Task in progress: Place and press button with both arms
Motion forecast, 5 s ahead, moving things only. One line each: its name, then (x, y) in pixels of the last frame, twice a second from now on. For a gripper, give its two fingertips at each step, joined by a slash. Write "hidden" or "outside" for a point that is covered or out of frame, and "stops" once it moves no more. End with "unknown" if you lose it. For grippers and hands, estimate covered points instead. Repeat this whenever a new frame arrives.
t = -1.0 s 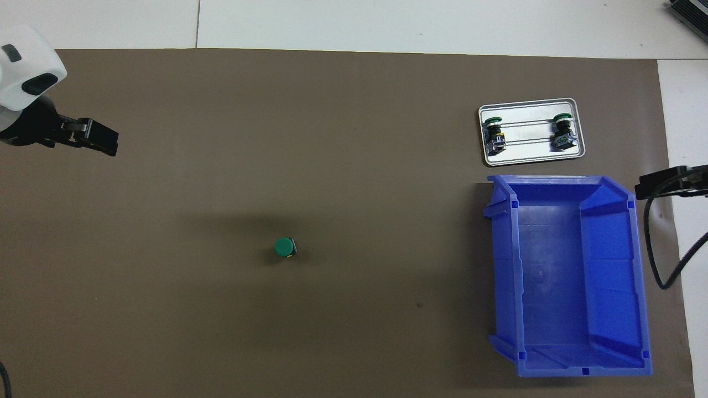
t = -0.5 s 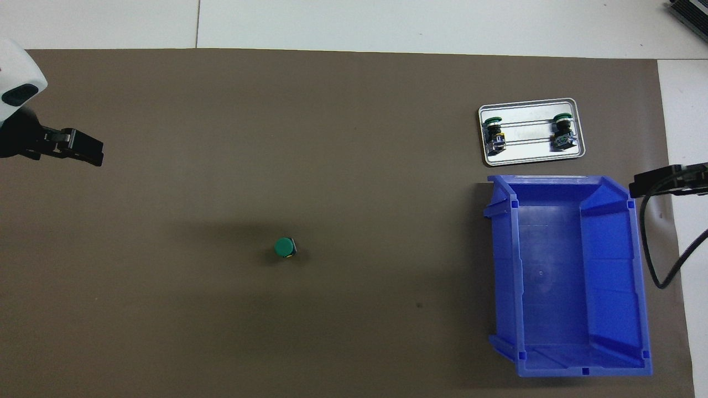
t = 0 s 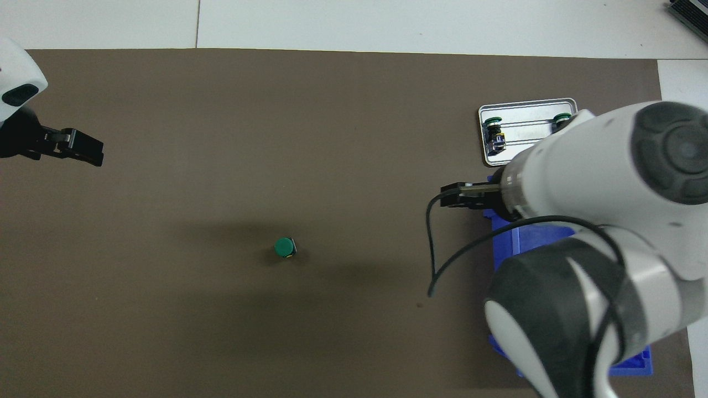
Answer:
green push button: (285, 248) hidden hidden hidden hidden hidden hidden hidden hidden hidden (550, 237)
robot's right gripper: (502, 202)/(447, 201) (327, 236)/(282, 236) (299, 240)/(259, 247) (299, 234)/(264, 245) (293, 238)/(279, 242) (342, 177)/(326, 179) (514, 121)/(496, 122) (569, 176)/(552, 177) (559, 224)/(544, 224) (563, 228)/(536, 228) (629, 197)/(580, 196)

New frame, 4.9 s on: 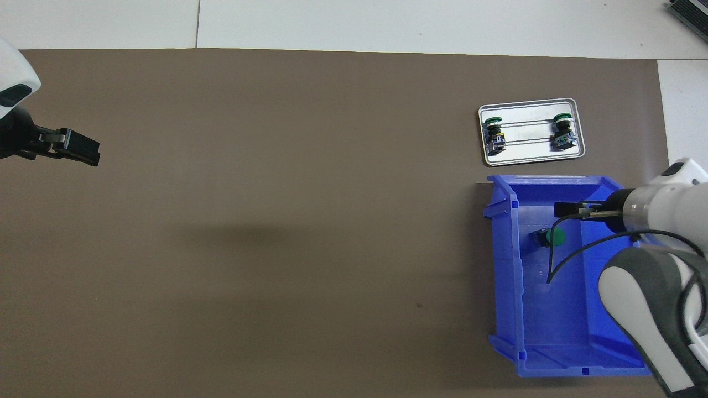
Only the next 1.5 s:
robot's right gripper: (606, 207)/(560, 206) (692, 192)/(635, 188) outside/(676, 179) outside/(668, 178)

